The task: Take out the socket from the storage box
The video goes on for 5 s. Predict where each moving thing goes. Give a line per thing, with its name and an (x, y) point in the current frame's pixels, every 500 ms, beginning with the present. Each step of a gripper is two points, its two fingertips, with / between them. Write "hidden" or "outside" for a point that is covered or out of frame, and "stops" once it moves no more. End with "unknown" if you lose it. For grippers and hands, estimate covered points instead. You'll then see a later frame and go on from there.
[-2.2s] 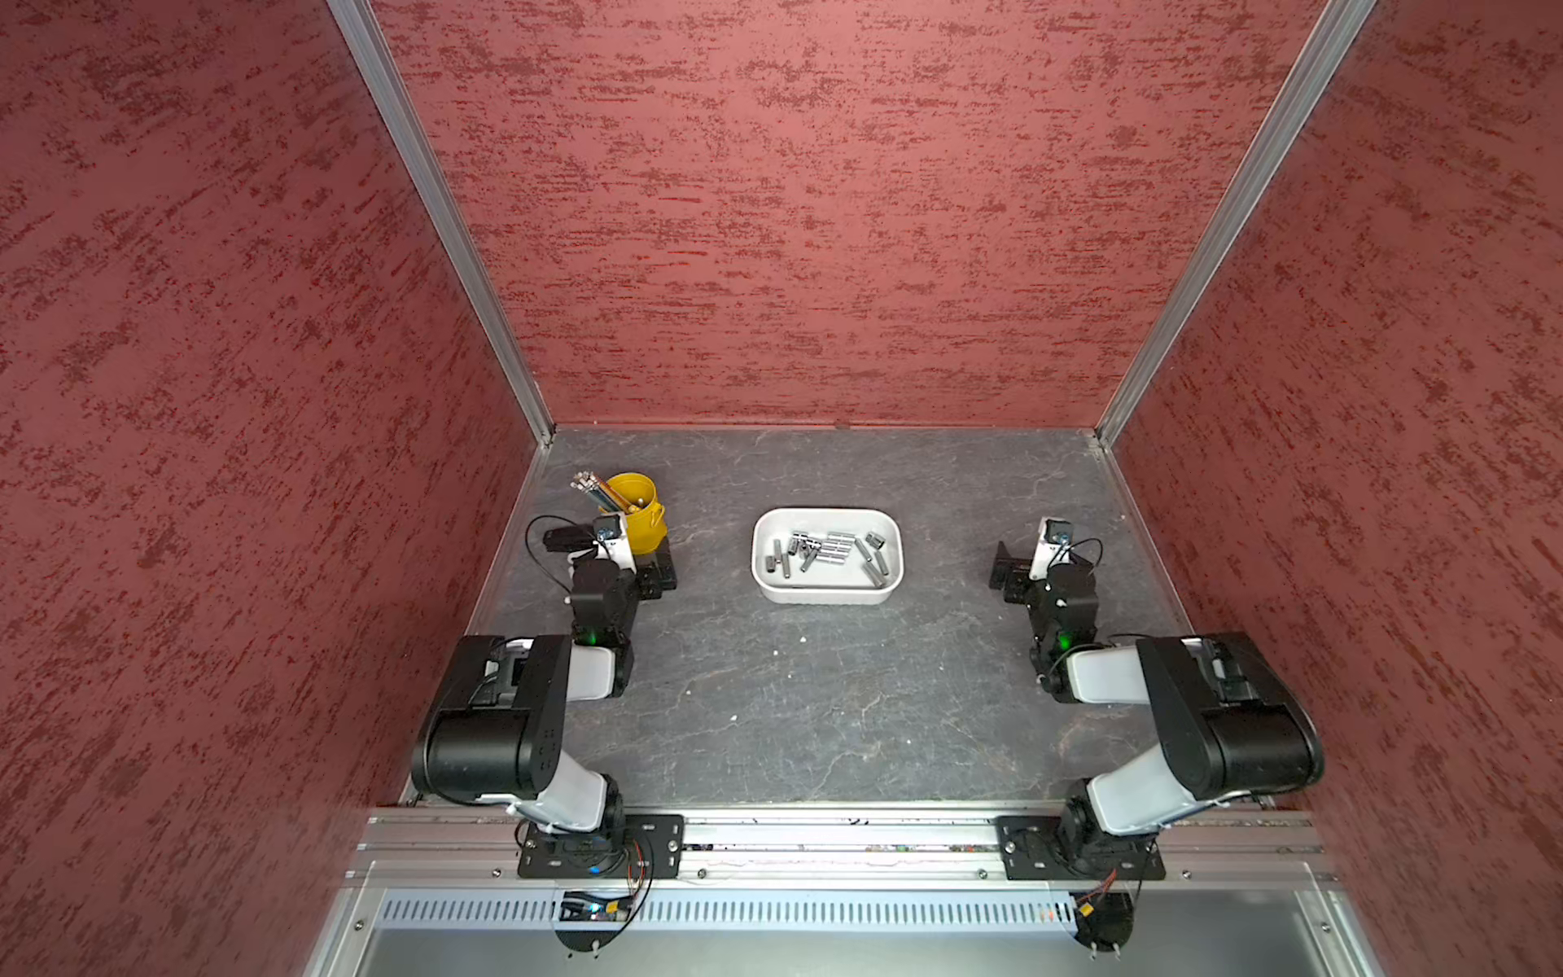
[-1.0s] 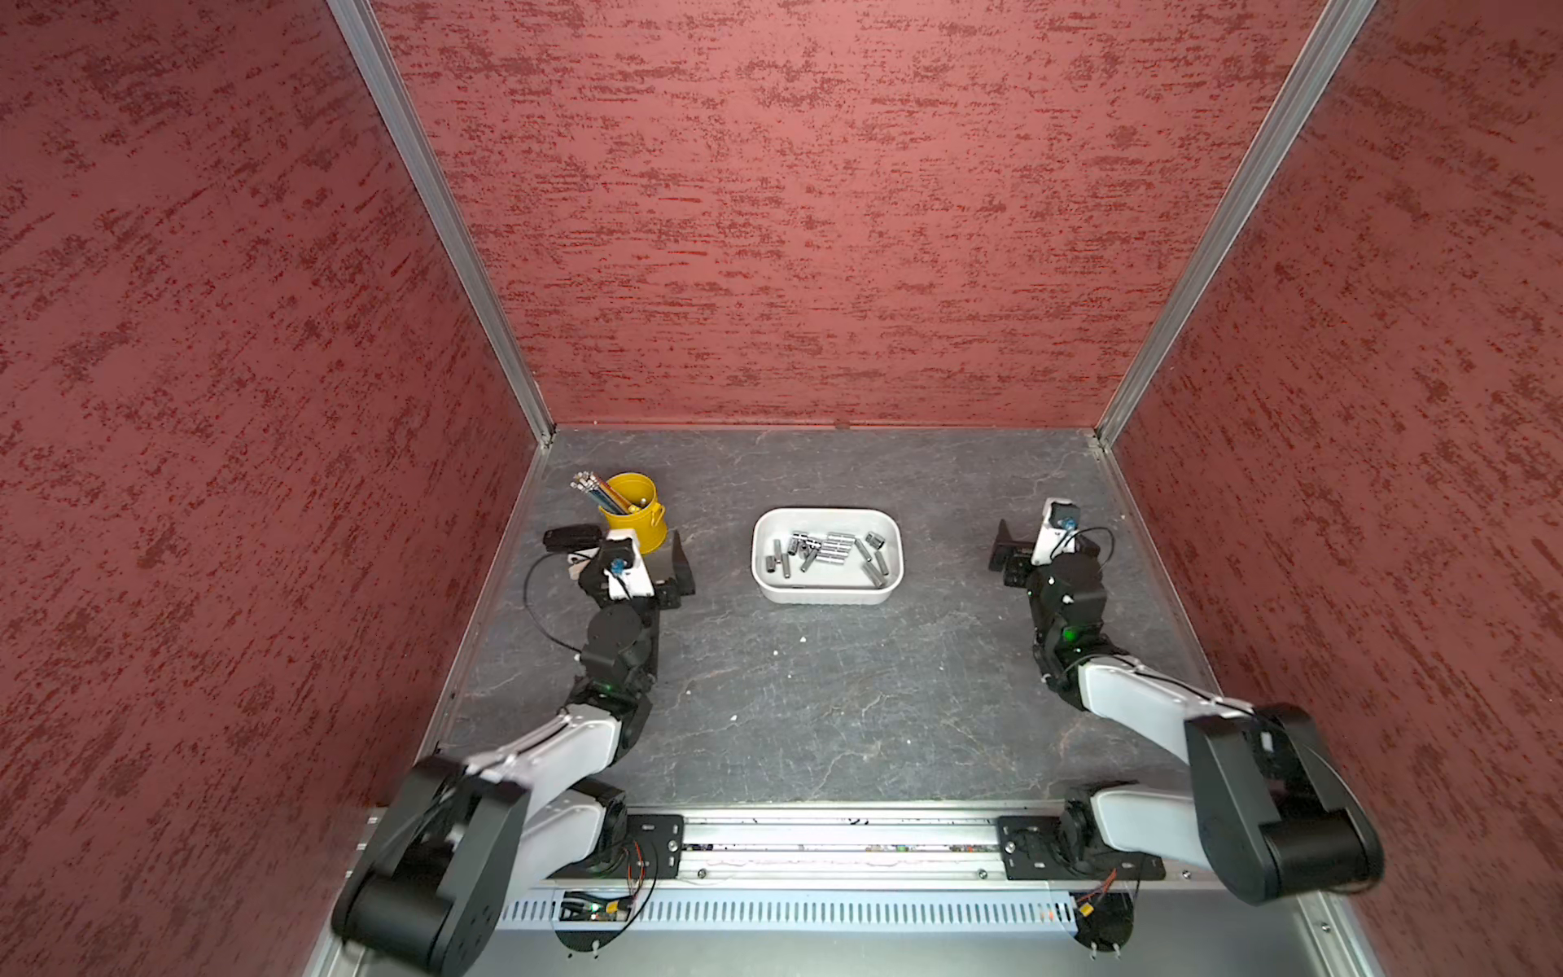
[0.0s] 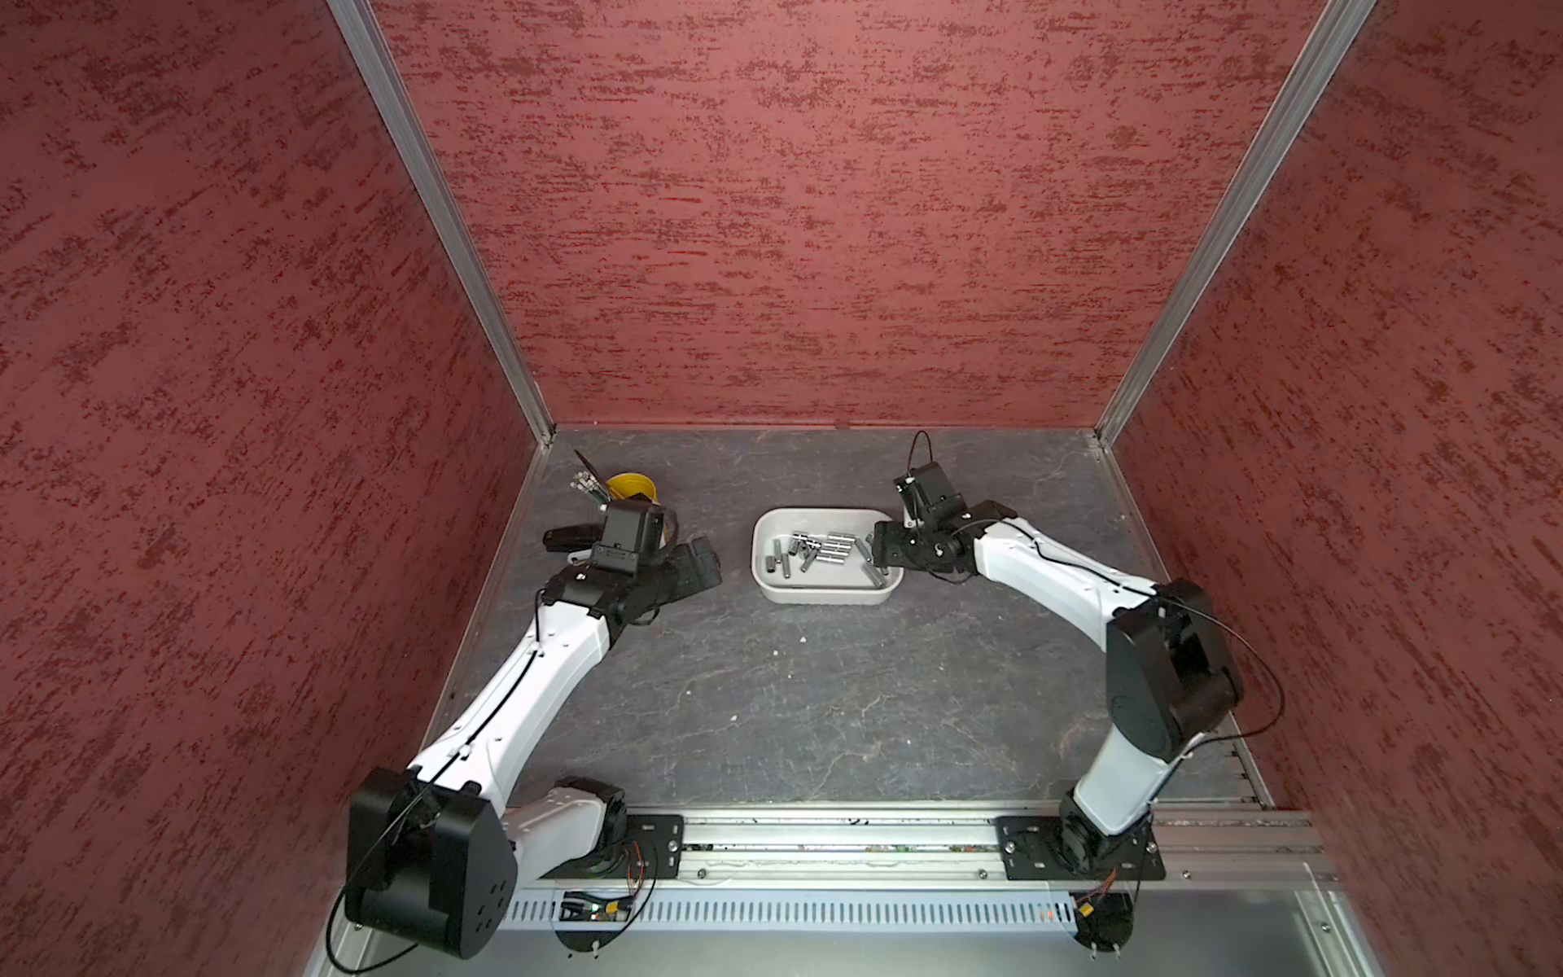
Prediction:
white storage box: (825, 554) (825, 554) (825, 554) (825, 554) (832, 563) (848, 585) stops
short metal socket: (874, 540) (874, 540) (874, 540) (874, 540) (880, 549) (894, 573) (894, 576) (894, 576) hidden hidden hidden
short metal socket: (769, 564) (769, 564) (769, 564) hidden hidden (798, 594) stops
short metal socket: (804, 542) (804, 542) (804, 542) (804, 542) (809, 551) (820, 573) stops
short metal socket: (794, 542) (794, 542) (794, 542) (794, 542) (798, 551) (808, 573) stops
slim metal socket: (838, 537) (838, 537) (838, 537) (838, 537) (842, 547) (853, 572) (856, 584) stops
robot's left gripper: (661, 582)/(716, 560) (680, 594)/(731, 577) (713, 575)/(759, 563) (745, 570)/(785, 562) (741, 588)/(776, 582) (745, 618)/(783, 614) (734, 601)/(781, 596) (708, 582)/(755, 576) (697, 581)/(745, 576) stops
robot's right gripper: (877, 548)/(919, 552) (881, 549)/(920, 550) (882, 534)/(914, 533) (888, 555)/(916, 554) (900, 567)/(928, 567) (917, 610)/(947, 609) (909, 582)/(941, 578) (880, 567)/(896, 560) (886, 570)/(901, 562) (888, 581)/(902, 571) (886, 582)/(897, 575)

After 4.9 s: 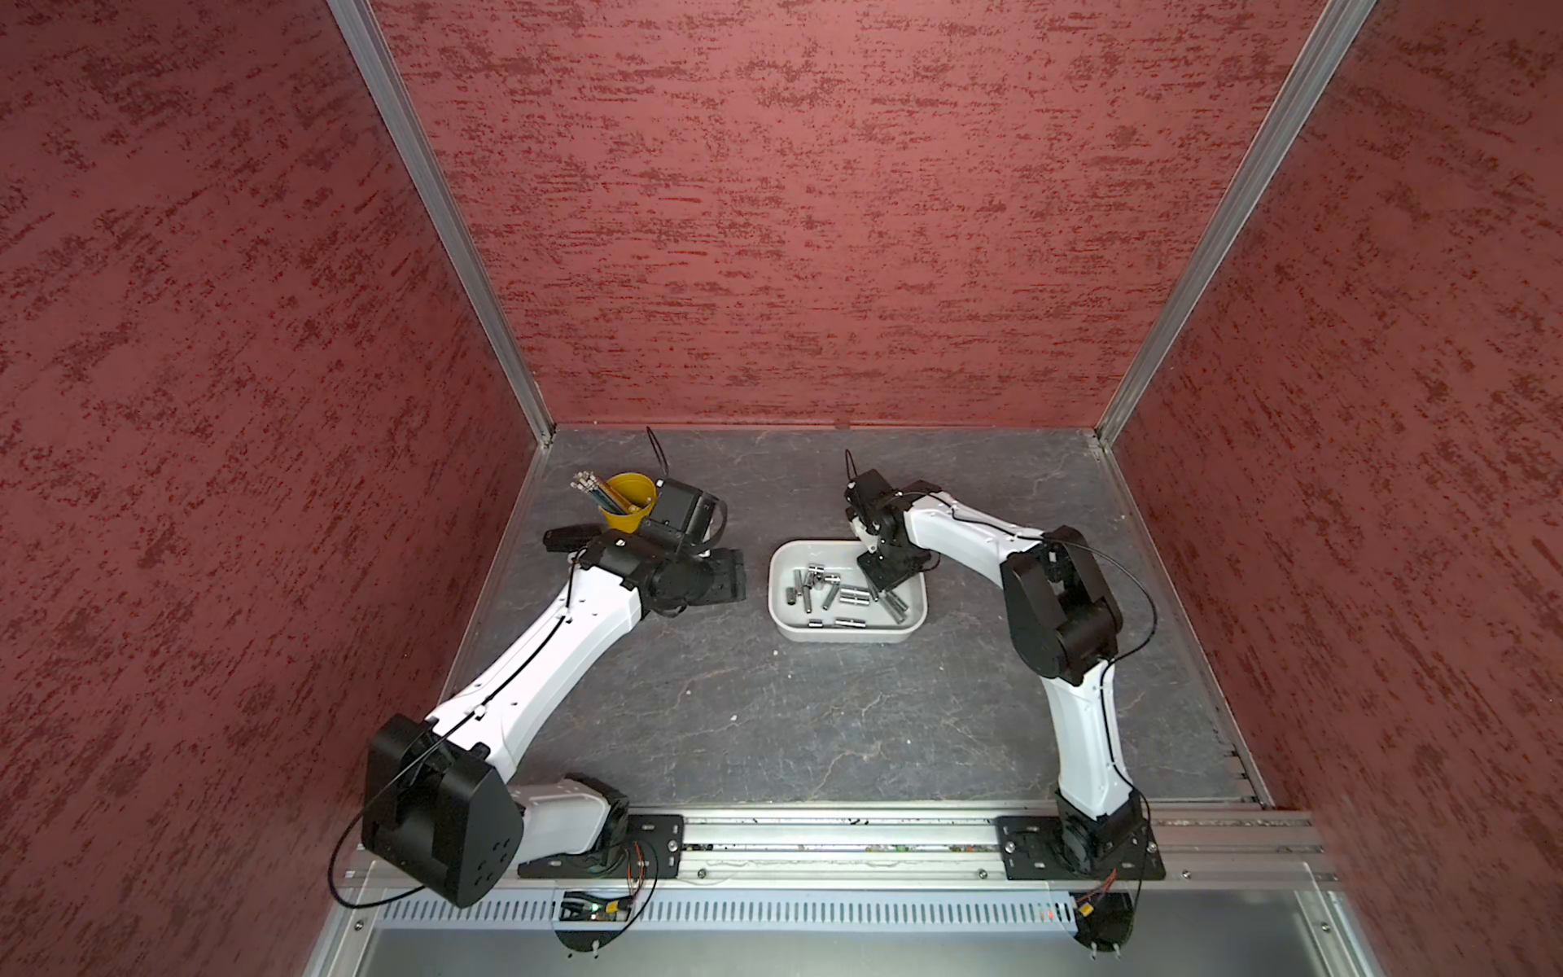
robot's left gripper: (697, 586)/(744, 581) (698, 586)/(742, 581) (706, 592)/(750, 587) (714, 597)/(760, 592) (716, 598)/(762, 593) (732, 590)/(774, 587) (800, 571)/(824, 573) stops
robot's right gripper: (888, 582)/(898, 575) (899, 544)/(912, 541) (952, 575)/(965, 576) (941, 584)/(956, 586) (937, 585)/(959, 588) (940, 568)/(968, 573) (960, 592)/(985, 598) stops

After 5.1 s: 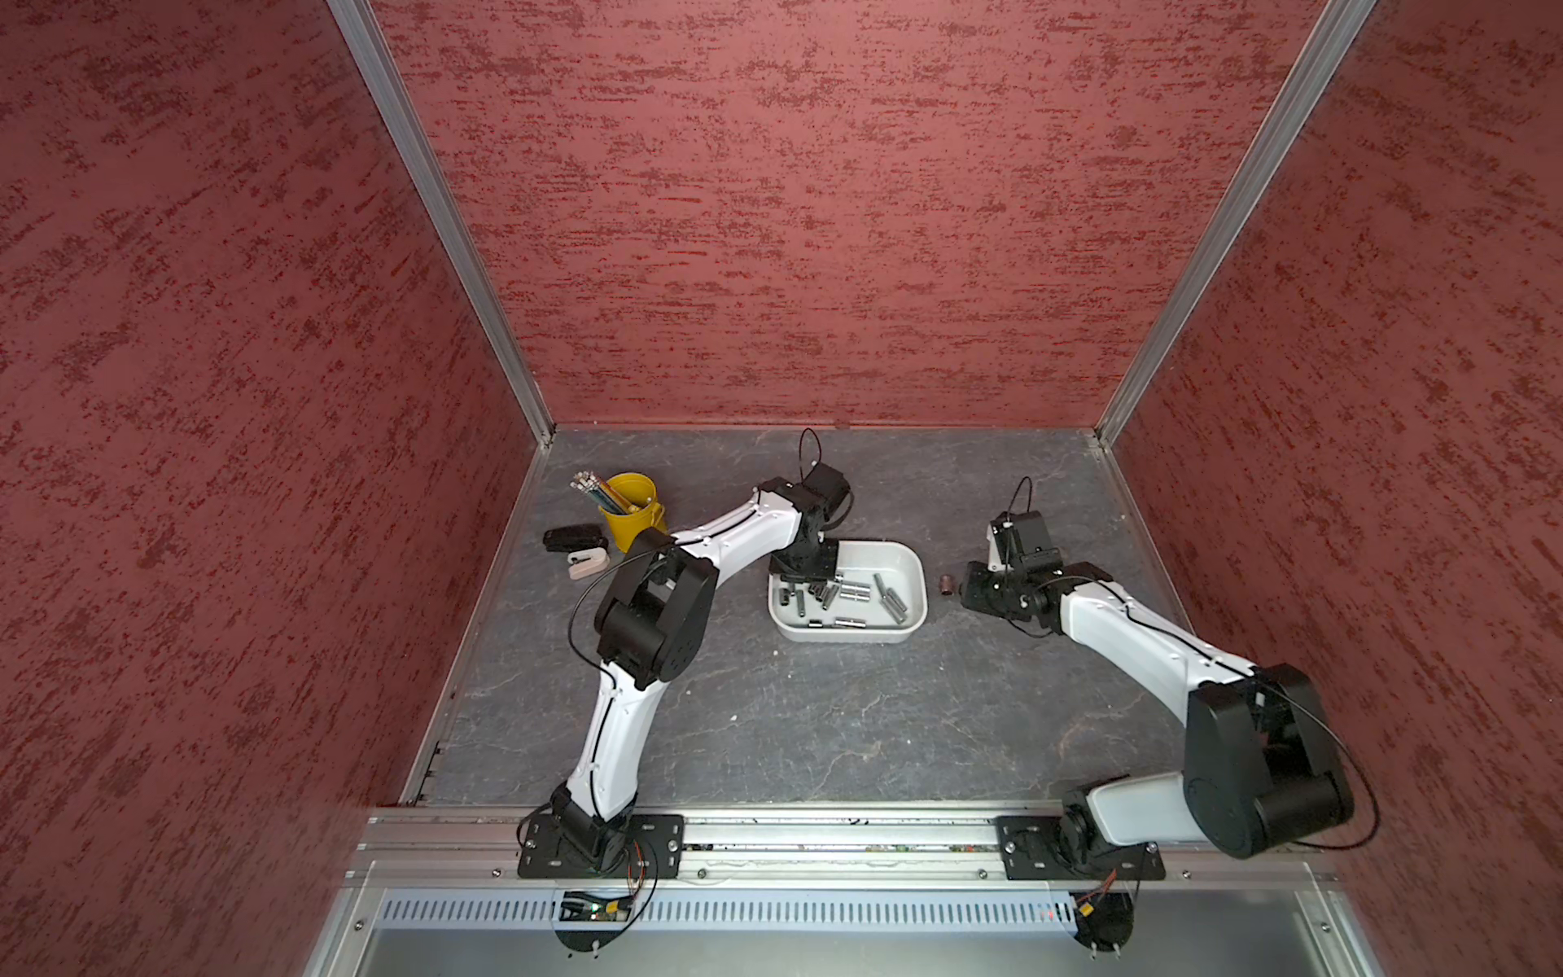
short metal socket: (784, 596) (786, 596) (796, 596) hidden hidden hidden hidden (738, 620) stops
robot's left gripper: (805, 580)/(821, 581) (813, 584)/(828, 585) (809, 578)/(822, 580) (805, 581)/(813, 582) (794, 573)/(803, 573) (739, 604)/(747, 603) (739, 622)/(747, 621) (736, 621)/(755, 617) (727, 605)/(751, 601) (706, 598)/(733, 595) (698, 614)/(726, 611)
robot's right gripper: (960, 590)/(977, 594) (958, 592)/(975, 596) (957, 594)/(973, 598) (957, 594)/(973, 598) (957, 594)/(973, 598) (956, 594)/(972, 598) (955, 595)/(972, 599) (953, 594)/(970, 598) (930, 575)/(947, 577) (835, 559)/(848, 553) (832, 574)/(843, 566)

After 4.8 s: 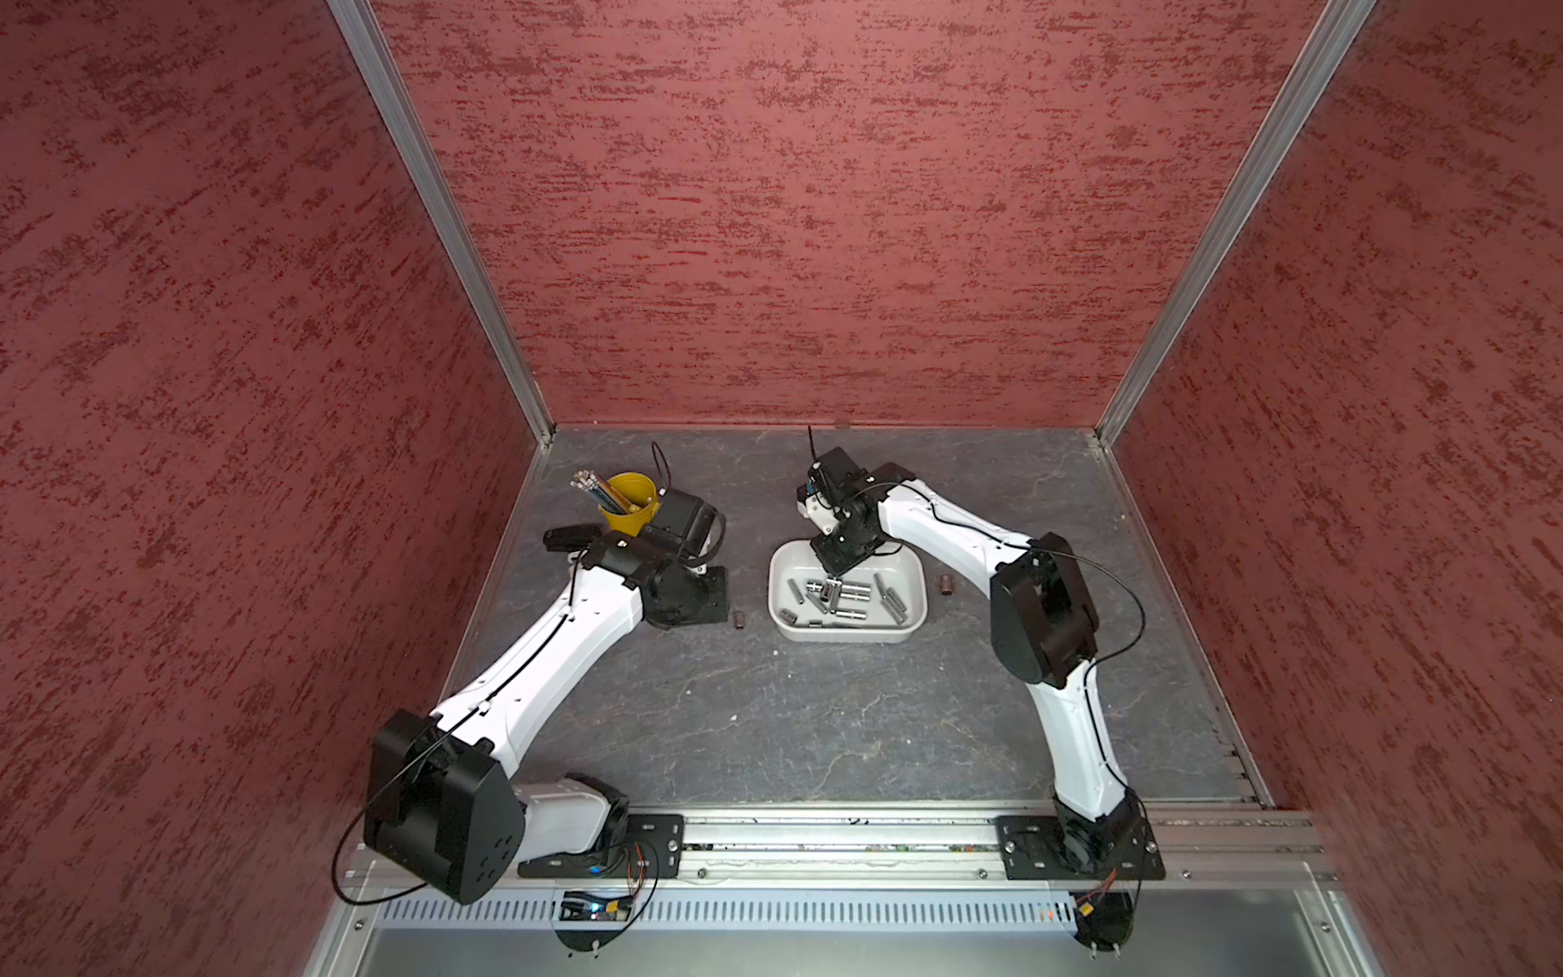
short metal socket: (833, 586) (833, 586) (833, 586) hidden hidden hidden hidden hidden (965, 591) stops
robot's left gripper: (700, 610)/(727, 607) (696, 618)/(724, 615) (695, 619)/(722, 616) (697, 620)/(725, 617) (698, 616)/(725, 614) (696, 616)/(723, 613) (692, 616)/(720, 613) (692, 617)/(719, 613) (711, 593)/(739, 590) (800, 558)/(825, 560) (800, 580)/(820, 584)
robot's right gripper: (829, 567)/(841, 560) (833, 583)/(844, 575) (833, 583)/(841, 577) (849, 548)/(858, 545) (963, 581)/(973, 584) (963, 594)/(973, 596) (959, 596)/(973, 600) (957, 595)/(974, 600) (967, 580)/(987, 585) (962, 615)/(981, 619) (961, 610)/(980, 615)

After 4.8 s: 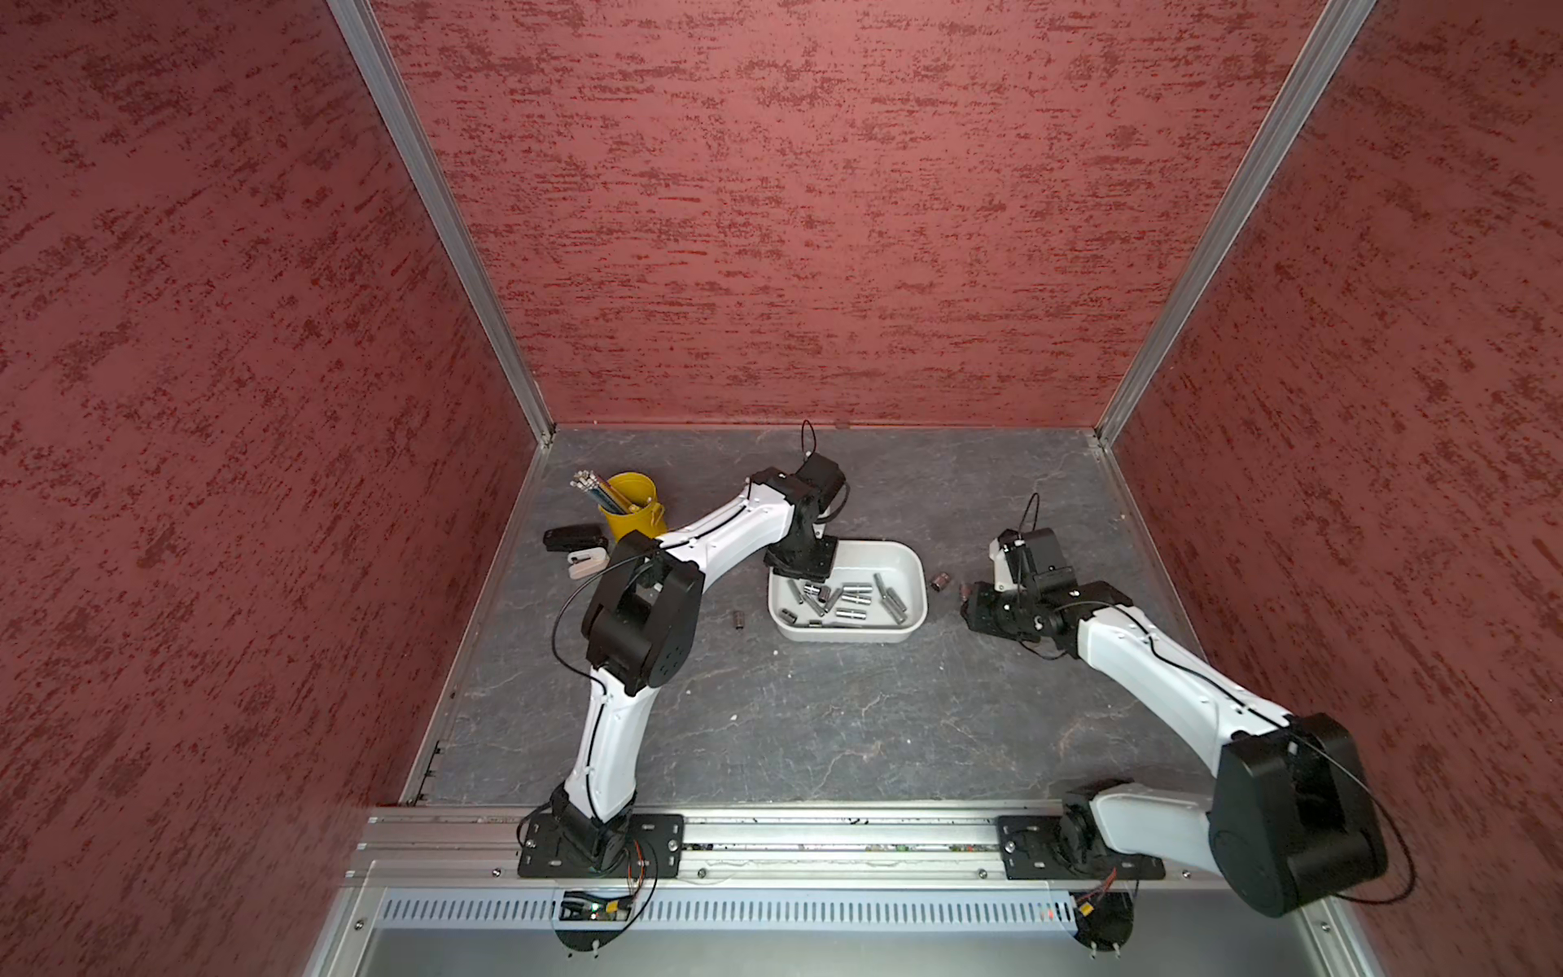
short metal socket: (811, 589) hidden hidden hidden hidden hidden hidden hidden (718, 630) stops
robot's left gripper: (801, 575)/(822, 579) (799, 583)/(823, 589) (804, 583)/(819, 586) (786, 557)/(802, 559) (705, 629)/(722, 627) (708, 632)/(730, 628) (705, 632)/(731, 628) (694, 608)/(724, 602) (684, 623)/(716, 619) stops
robot's right gripper: (962, 611)/(981, 615) (960, 608)/(980, 613) (960, 610)/(979, 614) (960, 610)/(979, 614) (960, 613)/(980, 617) (960, 614)/(980, 617) (960, 614)/(980, 618) (929, 574)/(947, 575) (872, 586)/(888, 585) stops

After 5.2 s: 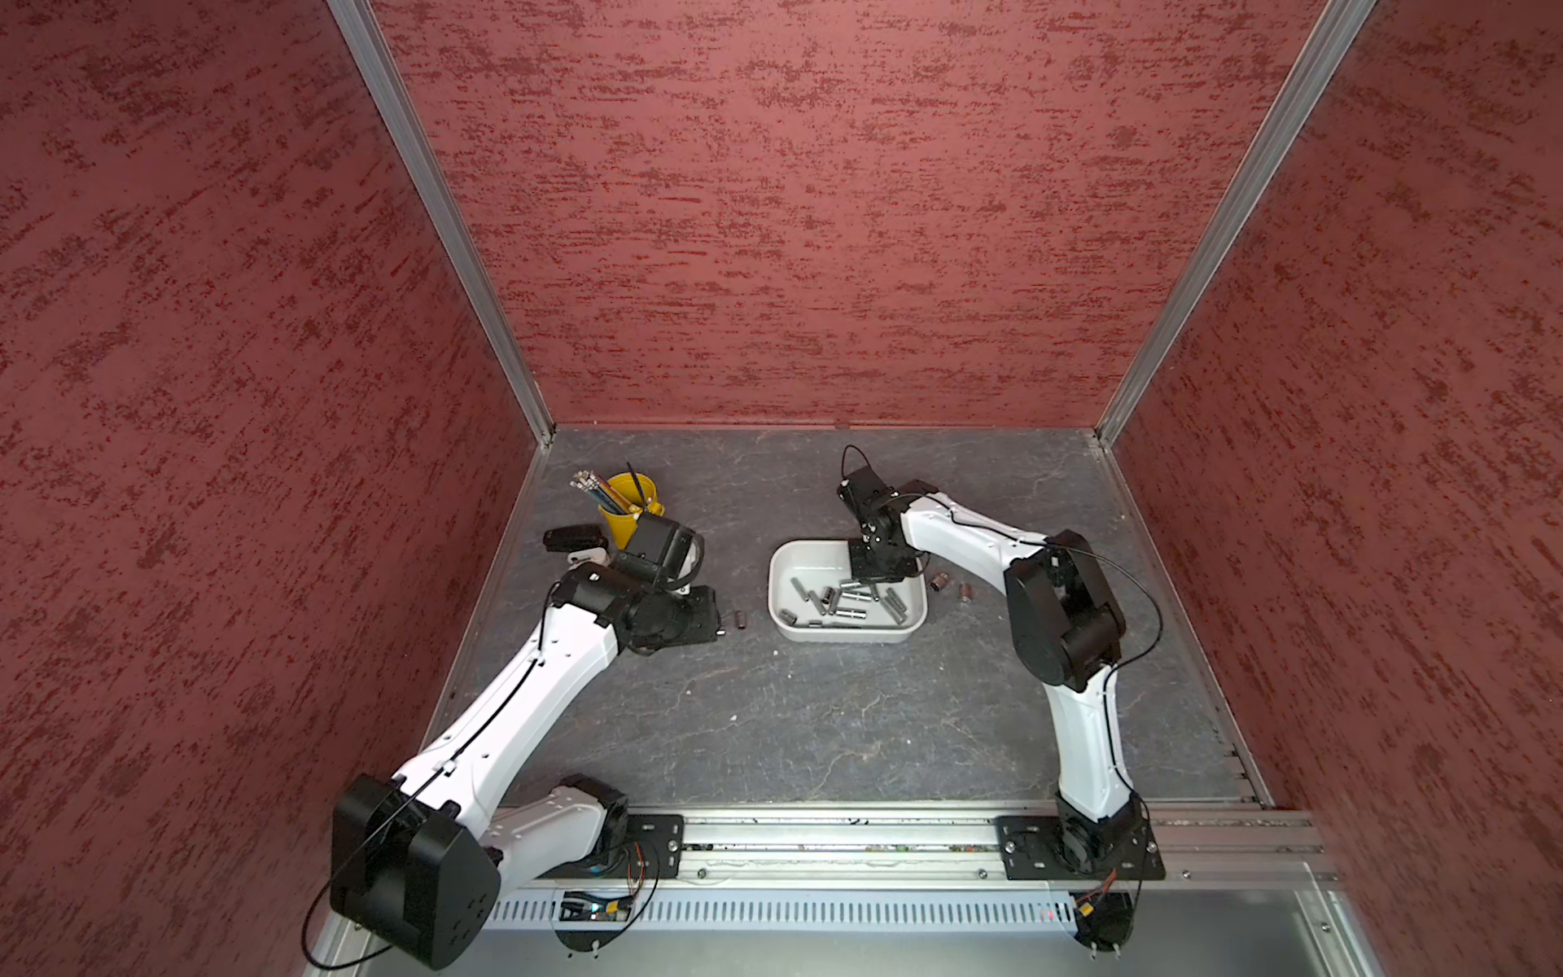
robot's right gripper: (871, 578)/(883, 577) (870, 581)/(885, 580) (849, 568)/(866, 559) (849, 582)/(862, 570) (850, 585)/(861, 575) (854, 586)/(859, 582) (847, 575)/(854, 575) (898, 579)/(906, 581) (987, 613)/(994, 616) stops

